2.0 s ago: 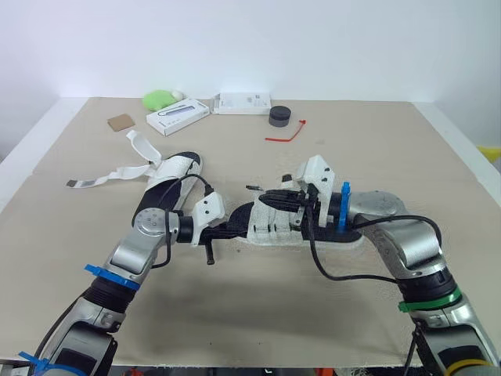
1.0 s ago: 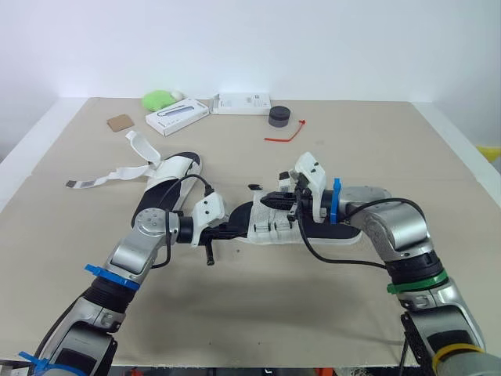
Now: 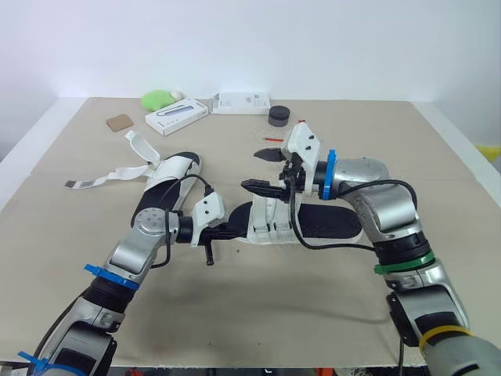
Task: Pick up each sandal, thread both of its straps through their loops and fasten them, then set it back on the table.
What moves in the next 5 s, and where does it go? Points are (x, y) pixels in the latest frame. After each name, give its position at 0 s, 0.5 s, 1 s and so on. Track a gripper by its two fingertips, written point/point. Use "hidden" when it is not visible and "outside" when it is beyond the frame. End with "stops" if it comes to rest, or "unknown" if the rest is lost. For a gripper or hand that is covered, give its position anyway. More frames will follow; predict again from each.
white and black sandal: (295, 222) (296, 223) (297, 223) (296, 224) (290, 221) (292, 212) (326, 189) (345, 197) stops
left gripper: (249, 229)/(248, 233) (249, 221)/(250, 230) (249, 213)/(252, 227) (247, 205)/(253, 227) (240, 202)/(249, 242) (239, 215)/(246, 257) (238, 211)/(248, 252) (245, 209)/(255, 249) (245, 206)/(256, 246) (234, 197)/(249, 230) (206, 185)/(232, 207)
right gripper: (253, 154)/(240, 184) (279, 151)/(266, 178) (305, 148)/(292, 172) (322, 155)/(310, 178) (304, 195)/(298, 220) (300, 194)/(297, 203) (335, 178)/(331, 185) (351, 185)/(346, 191) (353, 183)/(337, 195) (319, 188)/(307, 214) (271, 196)/(273, 237)

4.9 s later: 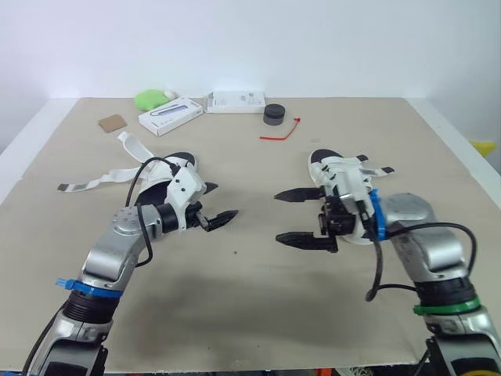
white and black sandal: (163, 191) (160, 189) (160, 189) (160, 189) (174, 190) (201, 225) (219, 245) (222, 242) stops
left gripper: (218, 186)/(239, 211) (155, 180)/(203, 190) (153, 183)/(200, 190) (159, 177)/(200, 181) (184, 184)/(202, 188) (212, 233)/(217, 239) (229, 262)/(232, 267) (232, 258)/(235, 263) (219, 247)/(222, 274) (205, 238)/(207, 280) (209, 229)/(213, 270)
right gripper: (274, 197)/(276, 237) (261, 196)/(264, 236) (257, 164)/(254, 199) (254, 164)/(250, 201) (263, 163)/(259, 198) (273, 172)/(271, 207) (279, 179)/(277, 215) (282, 178)/(279, 215) (287, 186)/(283, 221) (286, 205)/(281, 238) (275, 227)/(274, 246)

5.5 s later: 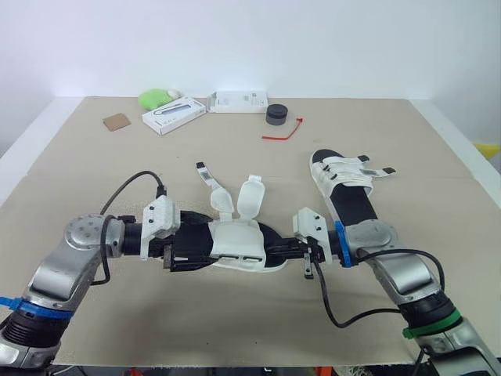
left gripper: (214, 220)/(219, 259) (210, 191)/(221, 199) (207, 197)/(220, 185) (212, 199)/(226, 178) (220, 188)/(229, 171) (222, 176)/(225, 172) (238, 199)/(240, 200) (237, 235)/(237, 231) (231, 238)/(230, 233) (231, 231)/(231, 226) (231, 229)/(233, 225)

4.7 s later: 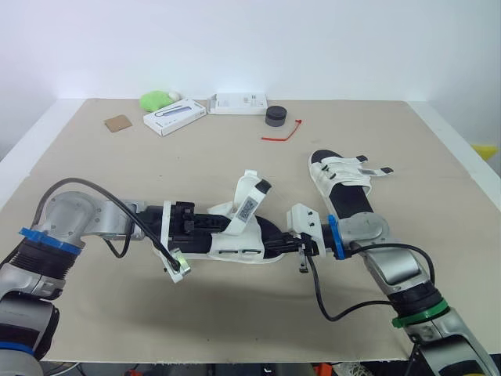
left gripper: (233, 227)/(234, 223) (230, 230)/(233, 226) (223, 245)/(227, 227) (215, 260)/(221, 229) (206, 267)/(204, 232) (213, 304)/(207, 273) (230, 287)/(223, 264) (226, 246)/(222, 243) (220, 232)/(217, 234) (225, 228)/(222, 230) (224, 232)/(222, 233)

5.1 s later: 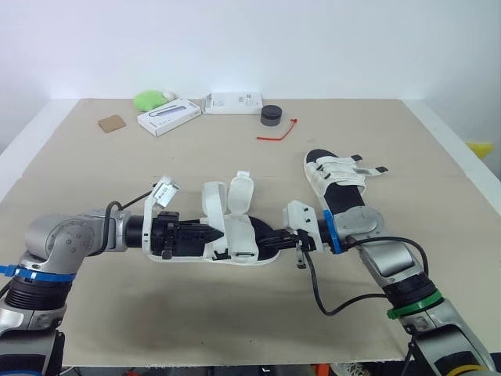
white and black sandal: (214, 237) (214, 237) (214, 238) (214, 240) (214, 242) (214, 244) (214, 244) (214, 246) stops
left gripper: (224, 233)/(222, 234) (223, 233)/(221, 234) (225, 242)/(222, 242) (226, 253)/(223, 252) (227, 251)/(224, 250) (230, 238)/(224, 238) (224, 233)/(218, 229) (206, 257)/(203, 245) (187, 282)/(188, 261) (195, 318)/(197, 292) (214, 306)/(210, 284)

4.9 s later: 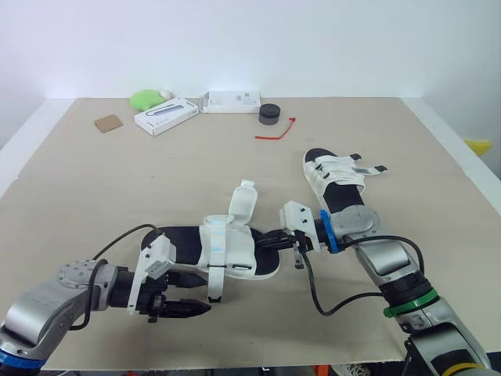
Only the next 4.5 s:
white and black sandal: (212, 248) (211, 248) (209, 259) stops
left gripper: (211, 307)/(208, 282) (222, 301)/(218, 294) (215, 324)/(212, 320) (212, 336)/(209, 331) (205, 358)/(202, 354) (203, 360)/(202, 354) (208, 351)/(212, 339) (212, 342)/(223, 324) (216, 324)/(225, 309) (217, 305)/(219, 299)

